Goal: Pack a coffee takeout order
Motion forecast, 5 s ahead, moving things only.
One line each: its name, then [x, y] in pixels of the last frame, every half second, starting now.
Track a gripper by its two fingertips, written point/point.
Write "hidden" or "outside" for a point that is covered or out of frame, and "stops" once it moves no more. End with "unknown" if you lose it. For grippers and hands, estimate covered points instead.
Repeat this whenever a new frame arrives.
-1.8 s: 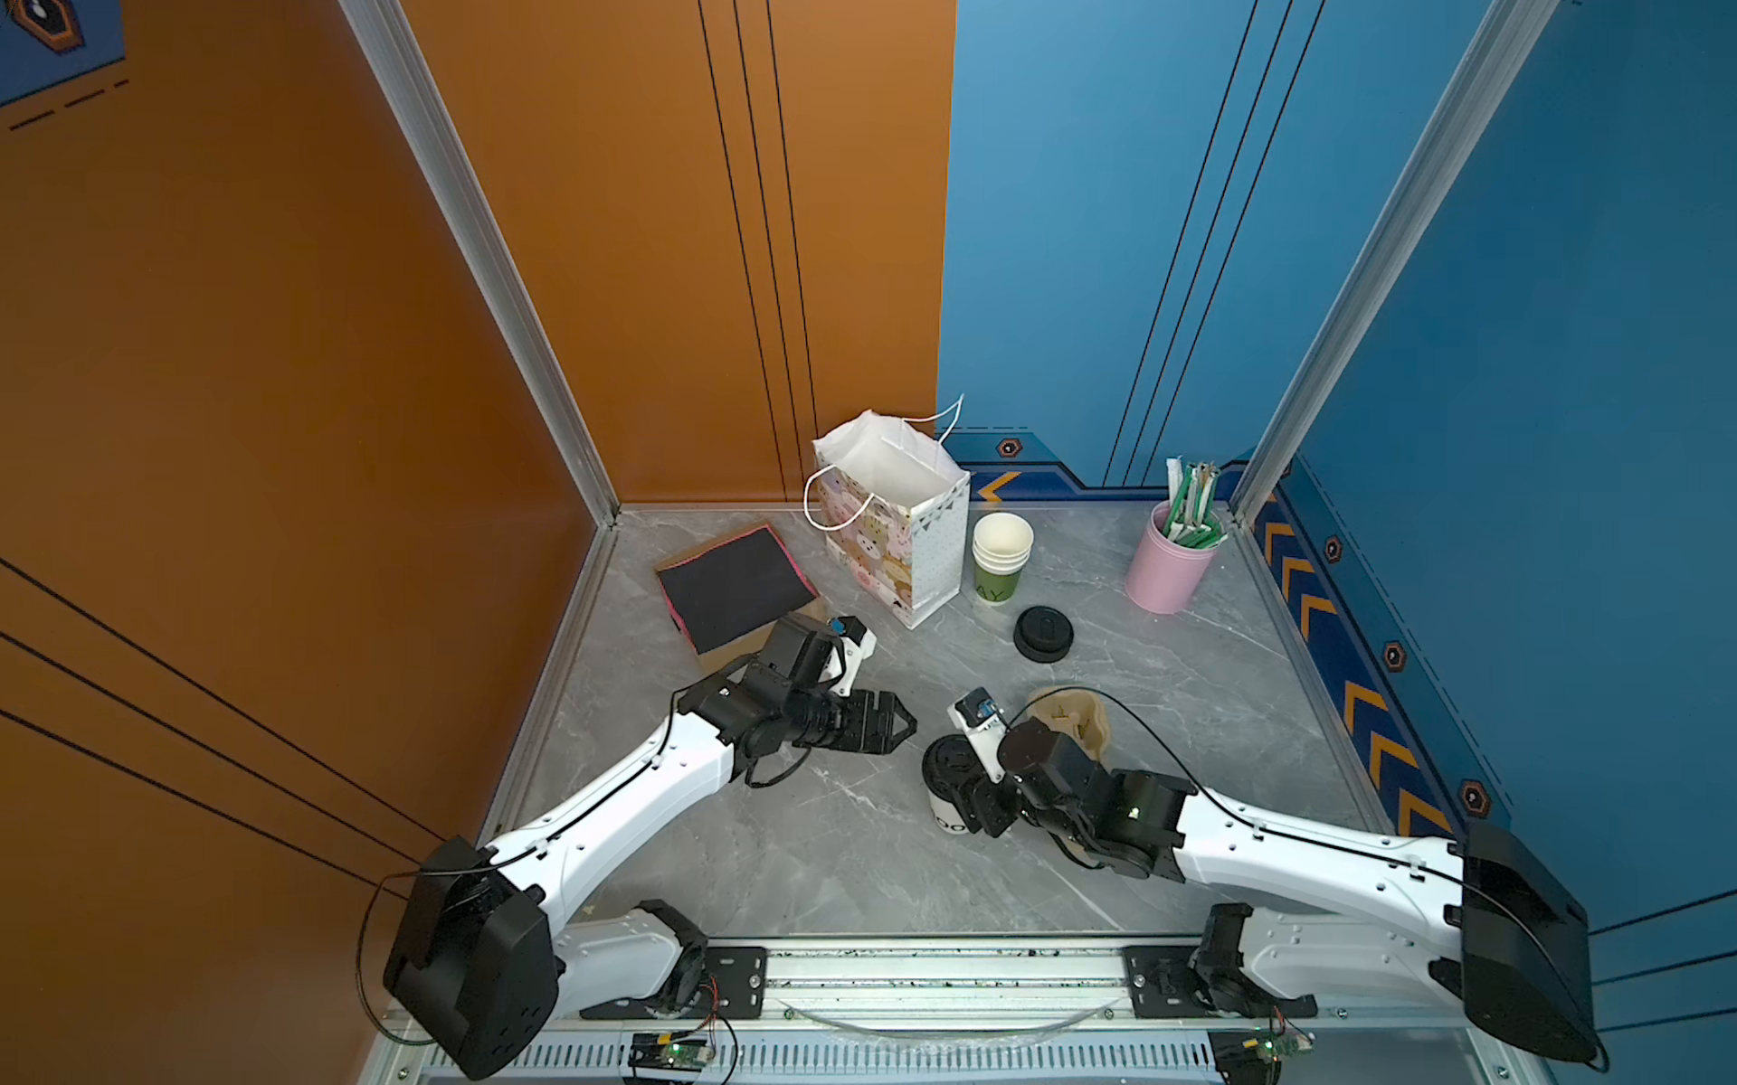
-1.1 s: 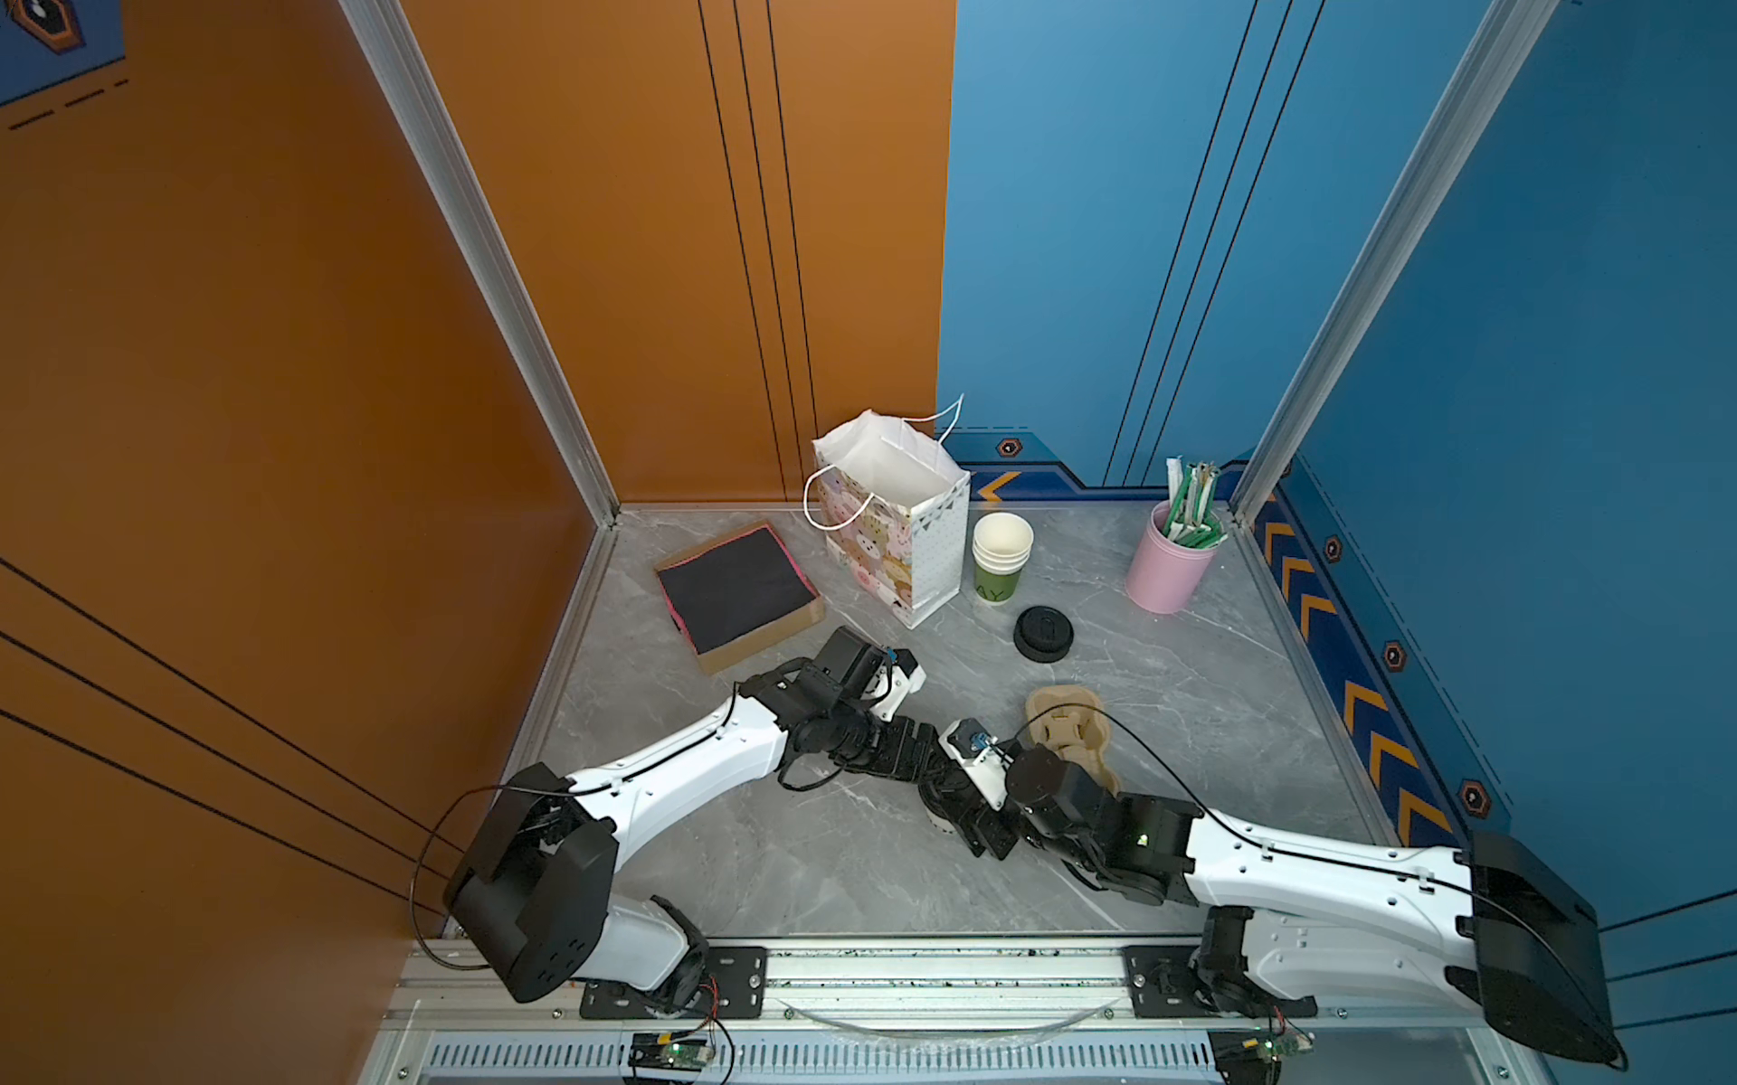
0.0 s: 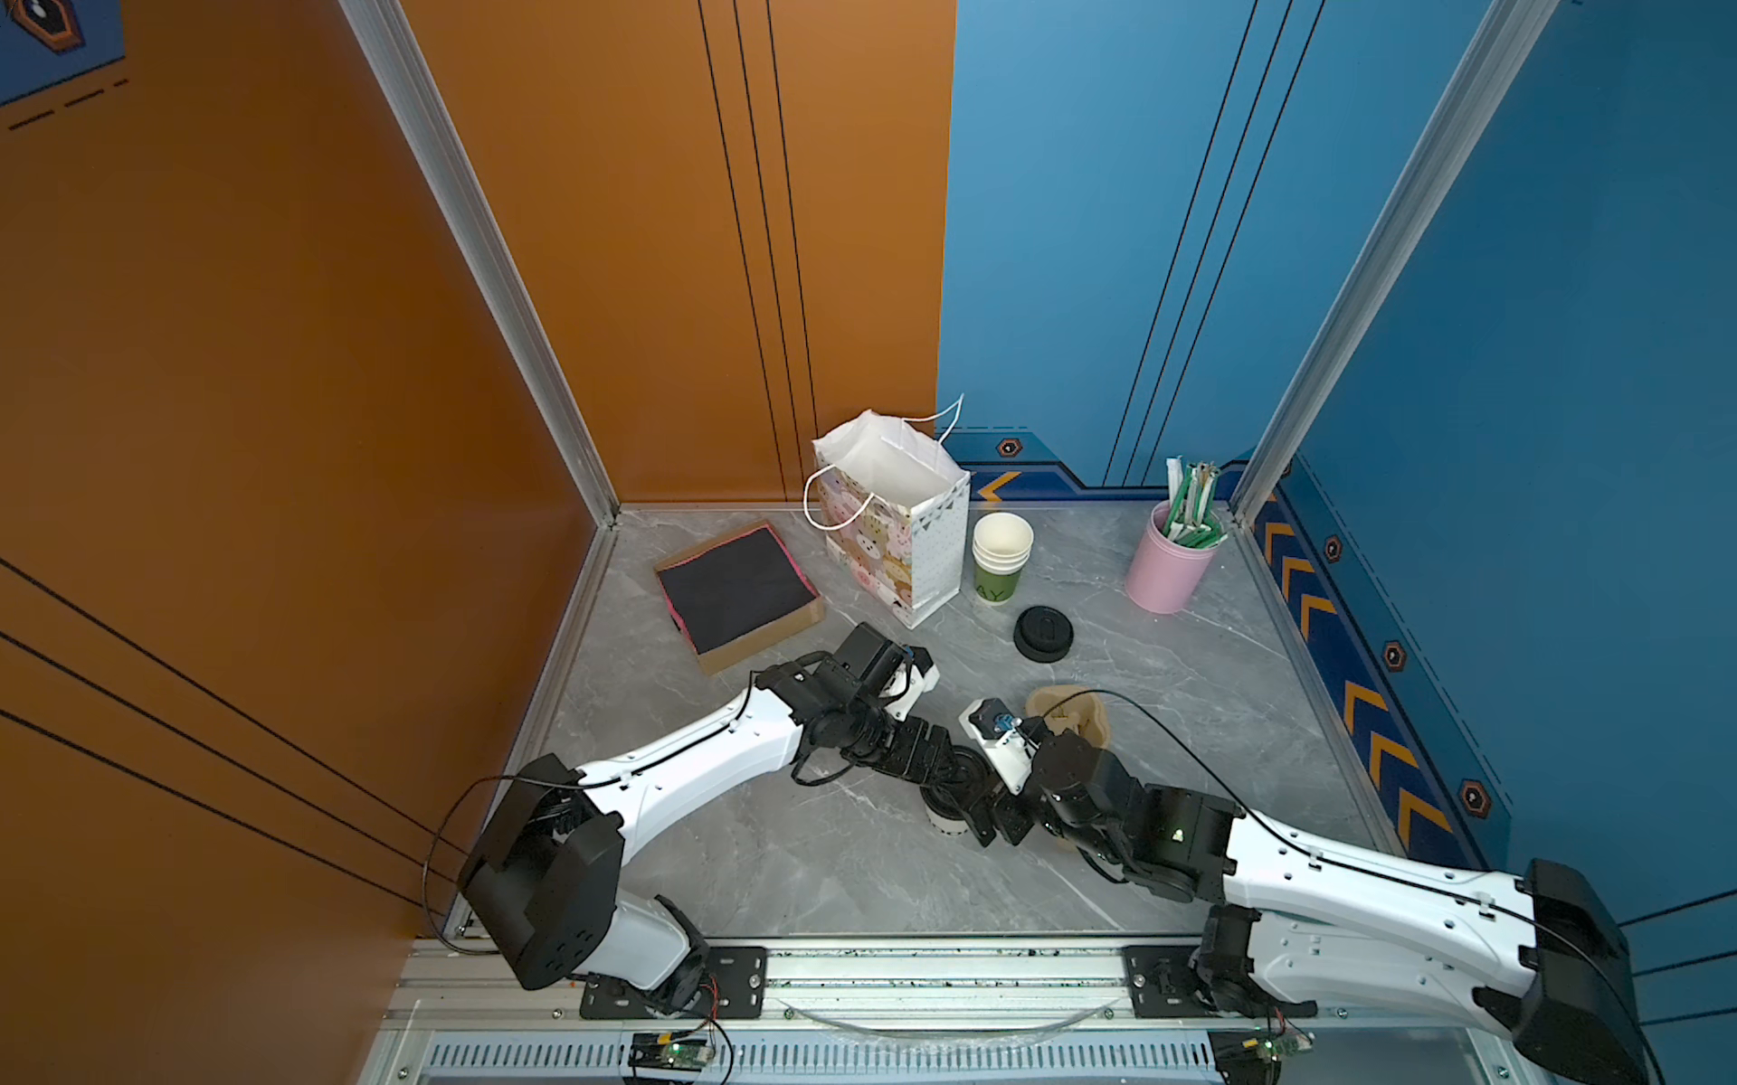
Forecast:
robot's left gripper: [907, 759]/[956, 773] [909, 714]/[968, 732] [803, 667]/[866, 673] [817, 708]/[876, 713] [874, 757]/[915, 758] [887, 770]/[927, 771] [886, 773]/[928, 774] [887, 771]/[930, 773] [884, 767]/[931, 771] [873, 743]/[924, 752] [872, 793]/[916, 792]
robot's right gripper: [943, 786]/[992, 732] [965, 758]/[1019, 705] [937, 764]/[990, 712] [944, 800]/[994, 745] [952, 782]/[1004, 732] [961, 780]/[1014, 730] [962, 779]/[1015, 730] [961, 782]/[1016, 735] [961, 783]/[1017, 738] [958, 782]/[1016, 741] [937, 779]/[1006, 752]

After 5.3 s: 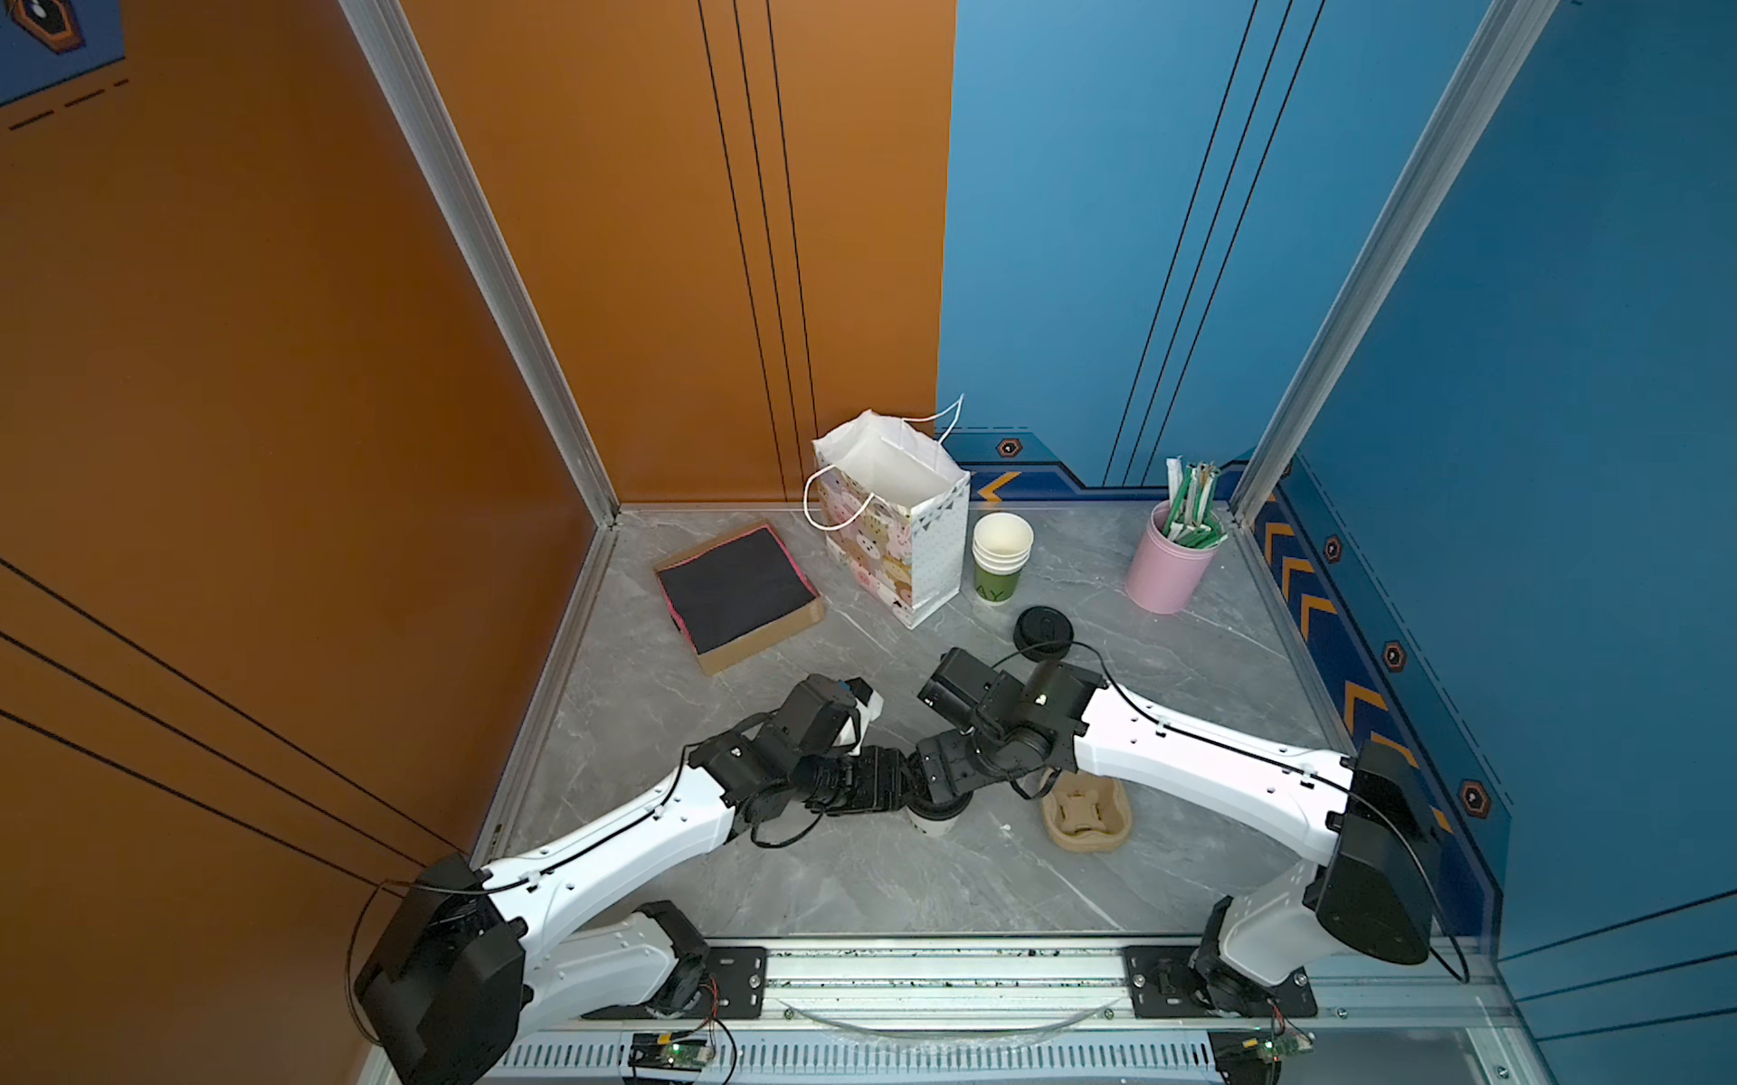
robot's left gripper: [885, 793]/[924, 789] [873, 783]/[906, 776] [873, 793]/[903, 785] [878, 790]/[903, 786] [876, 783]/[905, 780] [870, 755]/[909, 754] [871, 756]/[911, 755] [898, 757]/[939, 759] stops
robot's right gripper: [934, 778]/[1004, 754] [934, 778]/[1004, 755] [933, 778]/[1004, 755] [934, 777]/[1004, 757] [935, 776]/[1005, 757] [935, 770]/[1005, 752] [933, 741]/[1004, 724] [990, 744]/[1062, 739] [982, 751]/[1052, 747] stops

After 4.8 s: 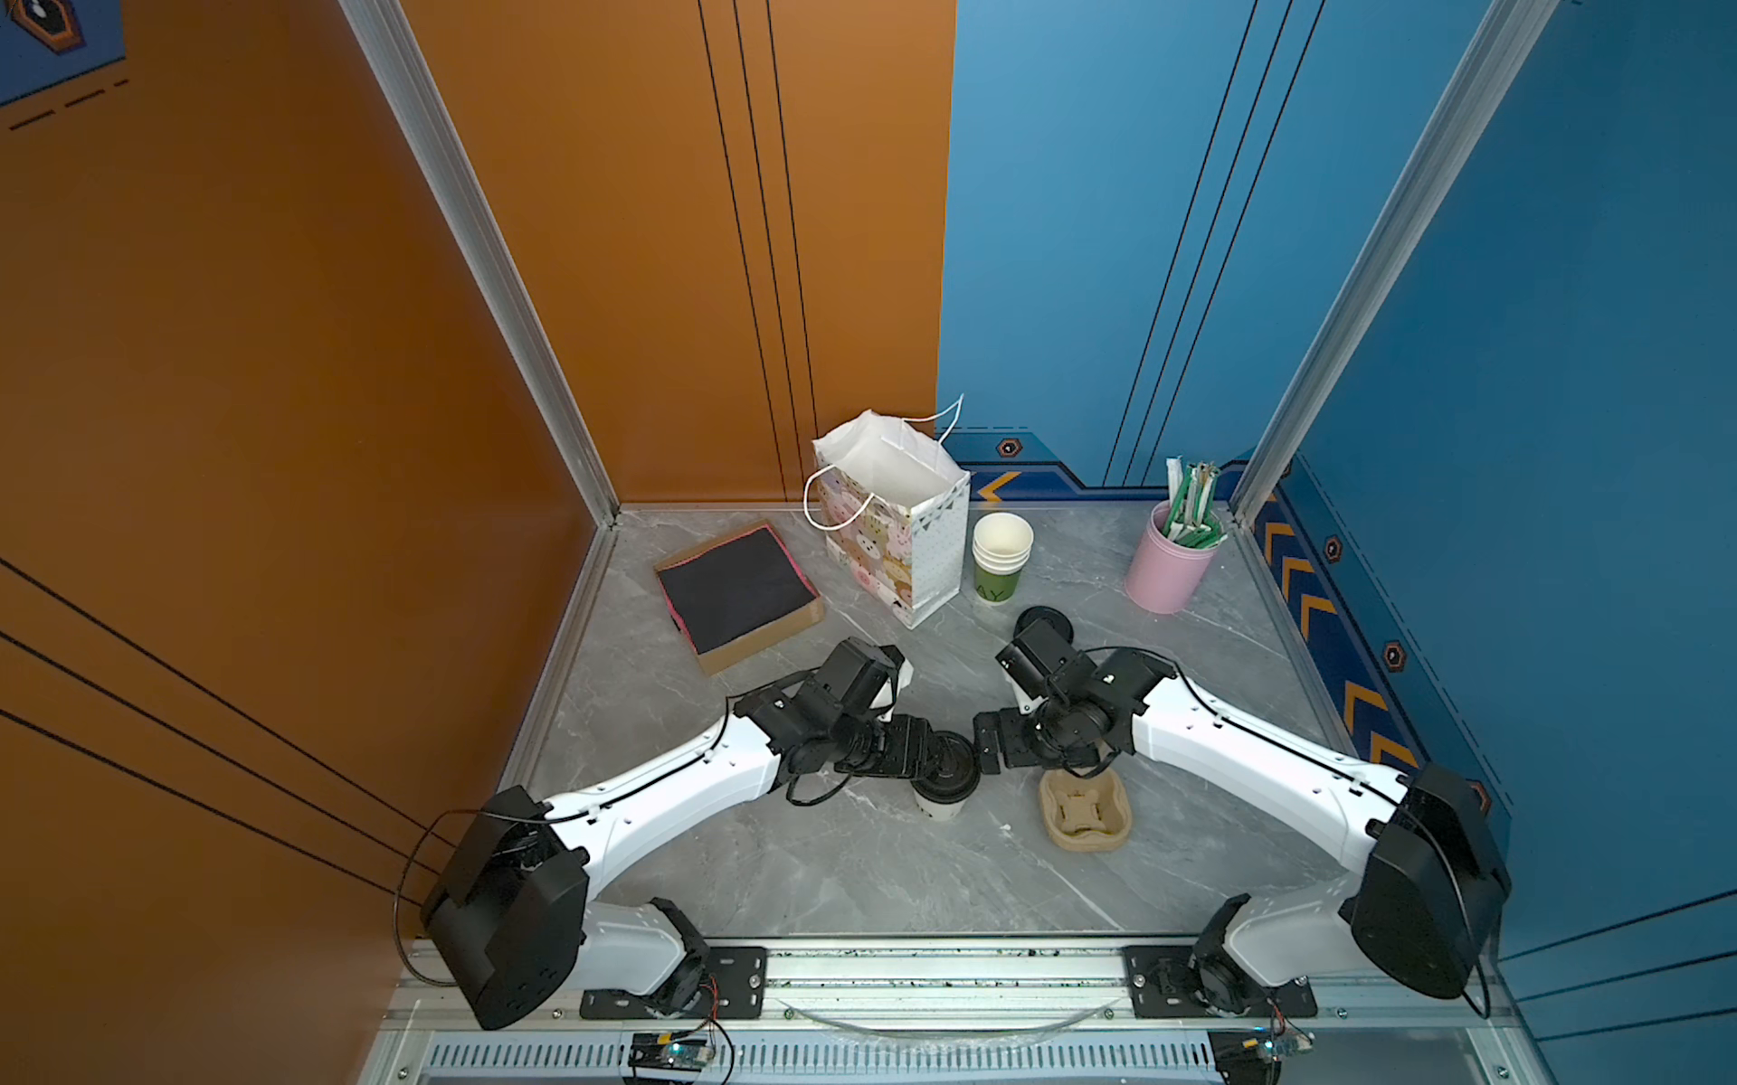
white coffee cup with black lid: [944, 776] [943, 776] [944, 774] [944, 772] [939, 776] [938, 776] [937, 776] [936, 776] [936, 776] [936, 776] [964, 734]
robot's left gripper: [904, 758]/[943, 759] [905, 758]/[944, 760] [899, 752]/[939, 752] [897, 745]/[938, 744] [901, 746]/[941, 746] [895, 740]/[938, 741] [794, 672]/[856, 664] [759, 672]/[820, 663] stops
robot's right gripper: [976, 760]/[1045, 755] [976, 763]/[1046, 753] [970, 752]/[1041, 738] [970, 750]/[1040, 735] [975, 749]/[1046, 736] [958, 742]/[1026, 720] [913, 763]/[971, 719] [902, 782]/[956, 732] [905, 792]/[958, 742] [908, 794]/[955, 748] [930, 756]/[982, 720]

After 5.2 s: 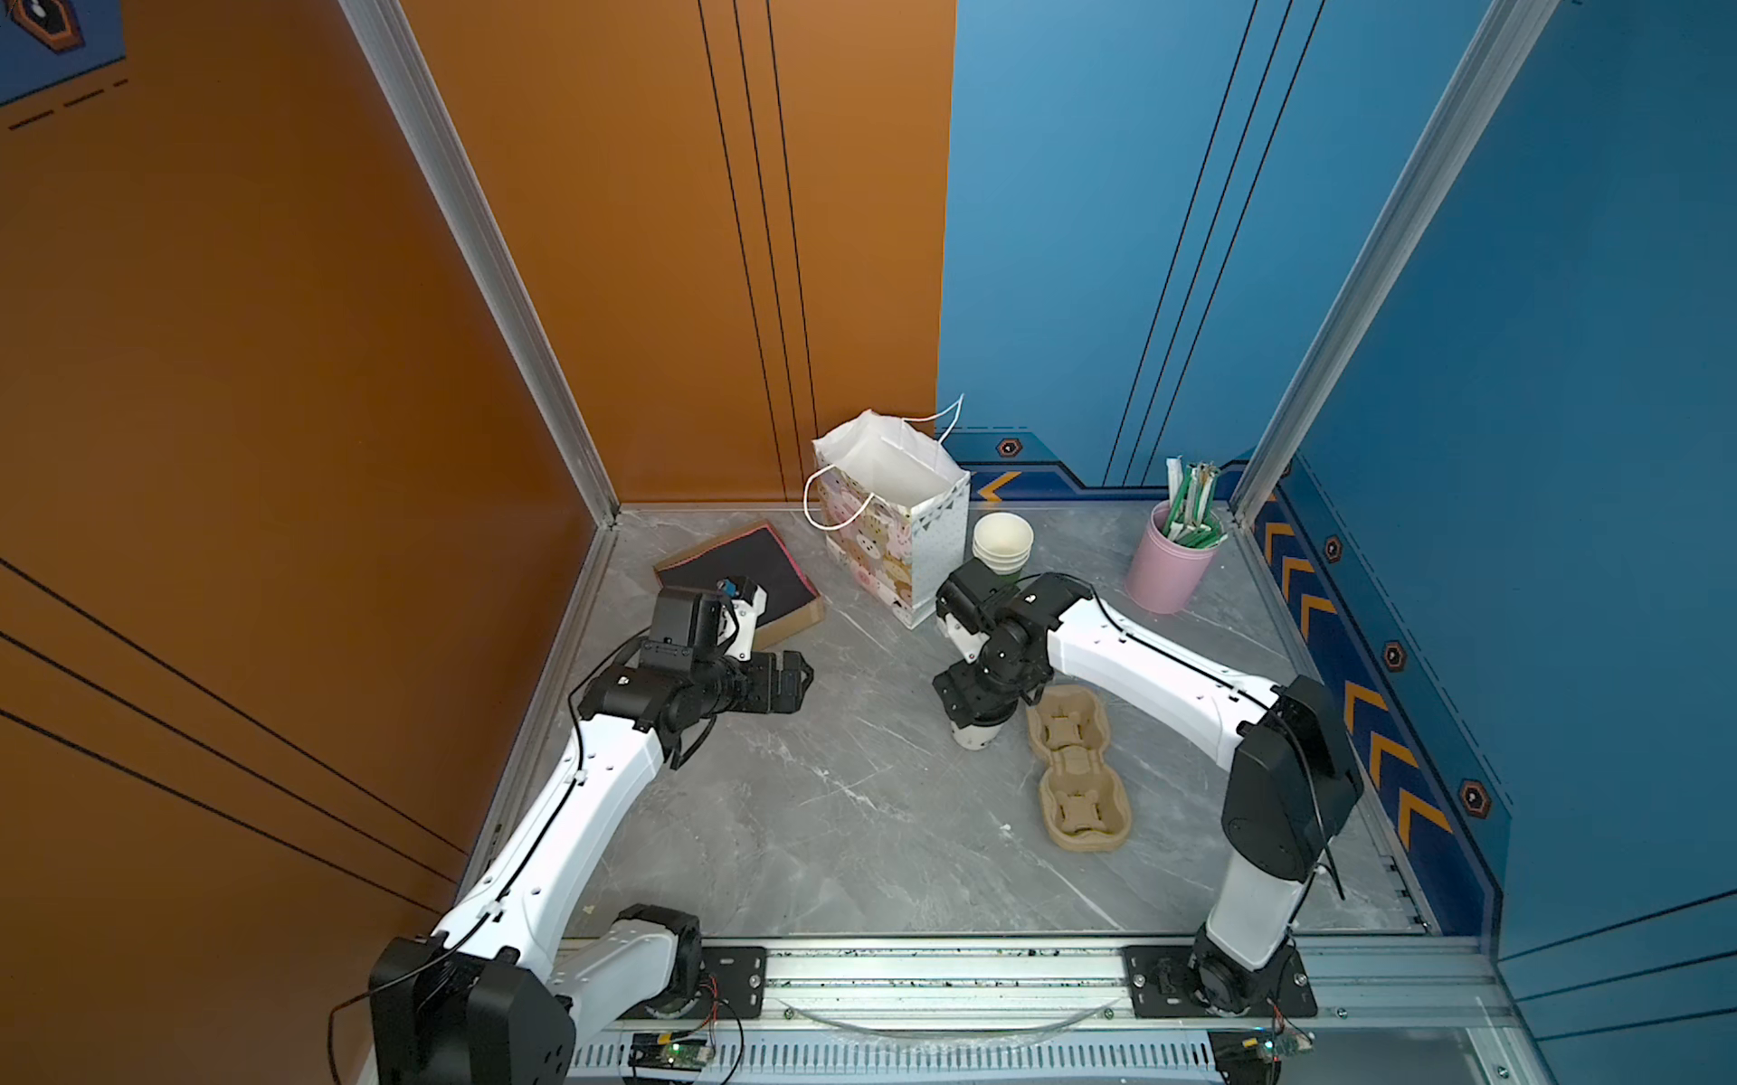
white coffee cup with black lid: [980, 708] [1069, 629] [1124, 621] [1121, 637] stops
robot's left gripper: [746, 672]/[810, 675] [746, 671]/[809, 676] [745, 673]/[809, 678] [745, 673]/[809, 678] [745, 672]/[809, 677] [744, 671]/[809, 677] [754, 566]/[810, 542] [831, 469]/[872, 441] [852, 489]/[880, 468] [849, 495]/[861, 484] [852, 499]/[853, 498]
robot's right gripper: [952, 714]/[1006, 685] [1041, 625]/[1102, 611] [1097, 614]/[1160, 608] [1094, 627]/[1156, 622] [1089, 652]/[1154, 647] [1114, 604]/[1189, 602] [1071, 608]/[1147, 597] [1063, 612]/[1139, 601] [1068, 622]/[1143, 611] stops

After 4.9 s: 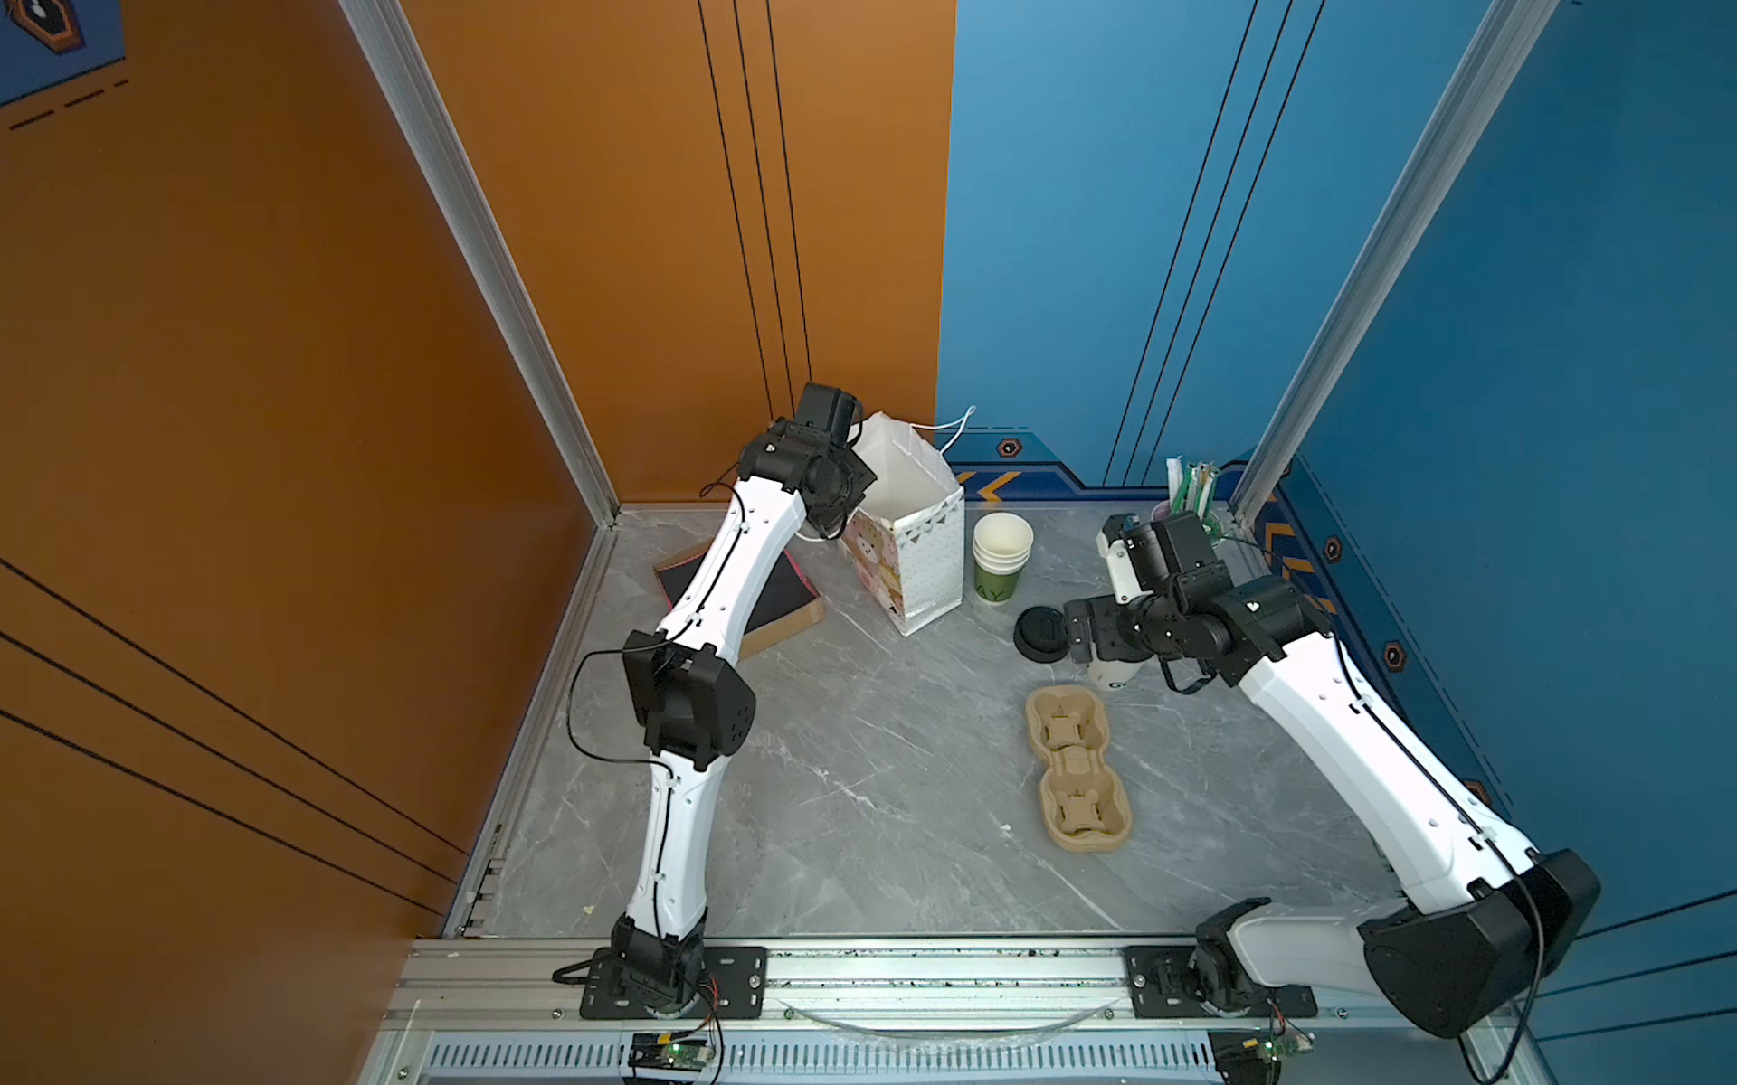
patterned white paper bag: [898, 524] [886, 587] [874, 643] stops
robot's left gripper: [852, 495]/[852, 494] [866, 527]/[866, 526] [819, 613]/[820, 612] [808, 631]/[809, 630] [795, 640]/[817, 619] [782, 610]/[826, 579] [758, 513]/[806, 521] [799, 515]/[829, 530] [802, 533]/[821, 544] [806, 539]/[814, 544] [816, 550]/[816, 551]
robot's right gripper: [1066, 629]/[1140, 617] [1062, 642]/[1137, 633] [1053, 708]/[1123, 702] [1062, 750]/[1112, 746] [1057, 757]/[1101, 752] [1054, 754]/[1100, 750] [1056, 749]/[1102, 745] [1053, 738]/[1100, 734] stops

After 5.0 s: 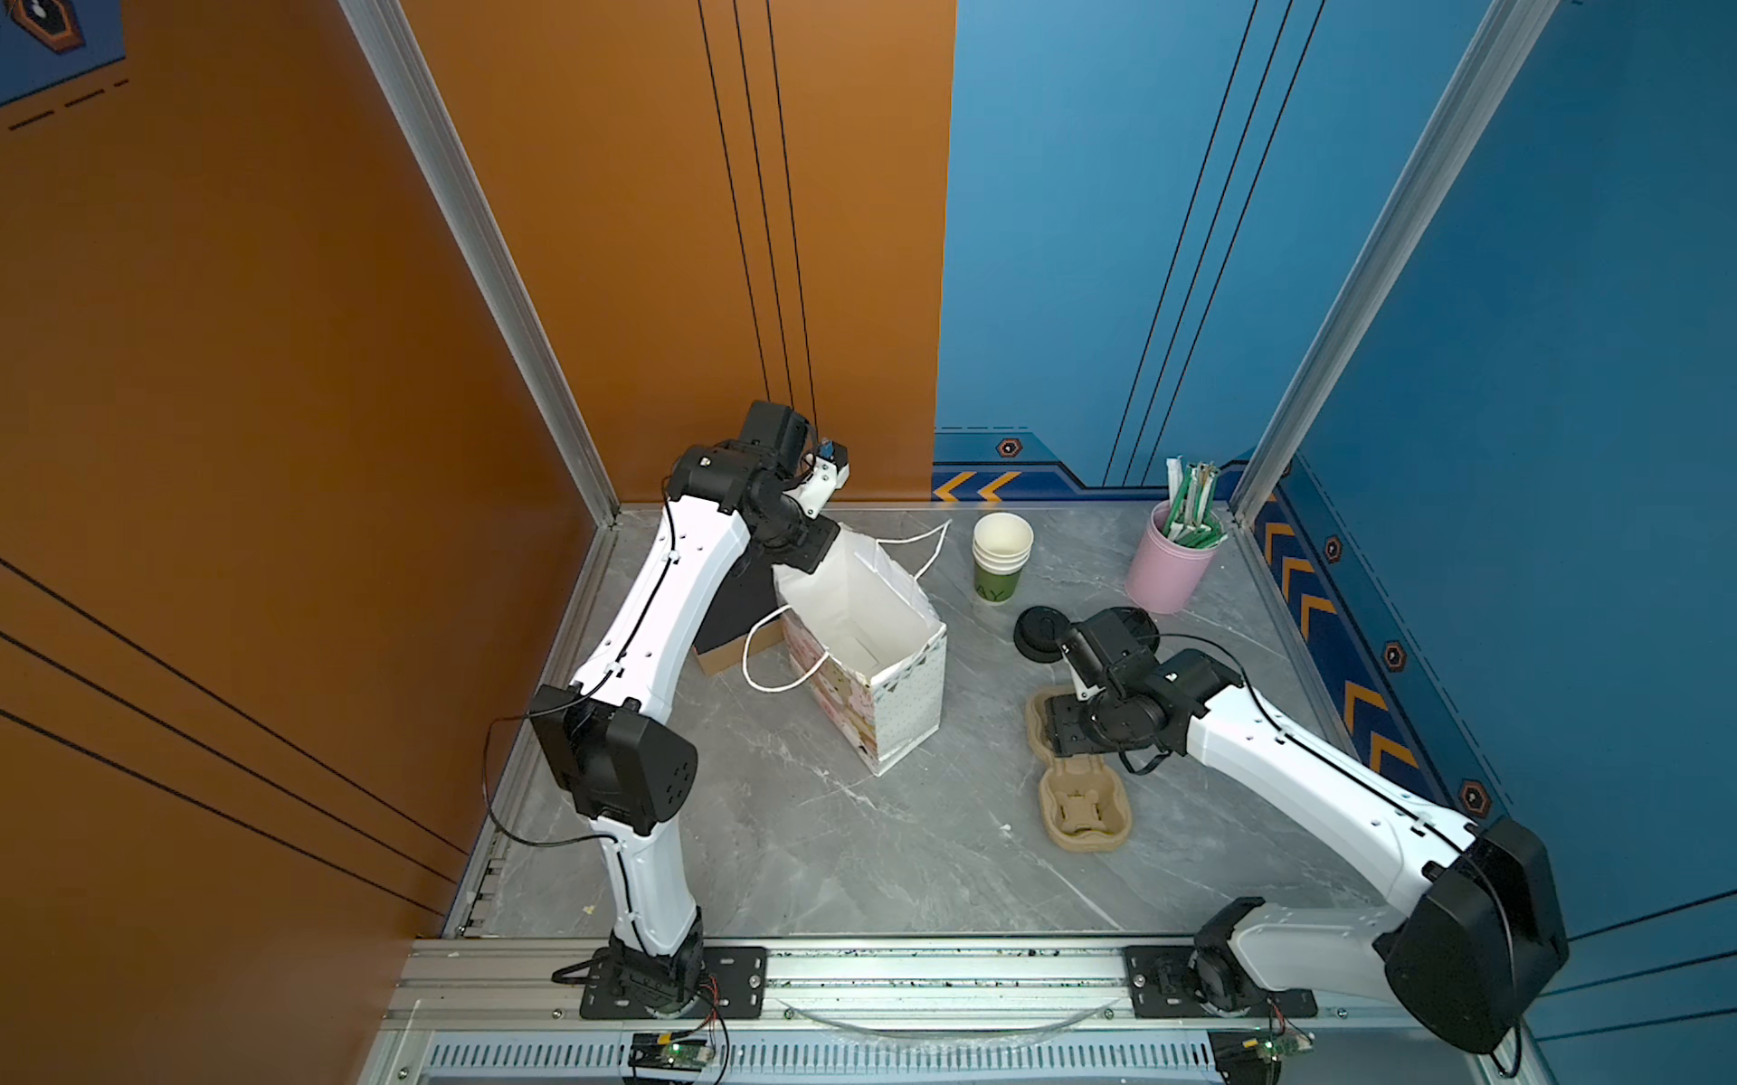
brown cardboard cup carrier: [1077, 765] [1077, 765] [1077, 765] [1077, 765] [1077, 765] [1077, 765] [1077, 764] [1075, 763] [1077, 751] [1080, 753] [1086, 723]
robot's left gripper: [816, 550]/[816, 551] [800, 583]/[801, 583] [789, 610]/[790, 610] stops

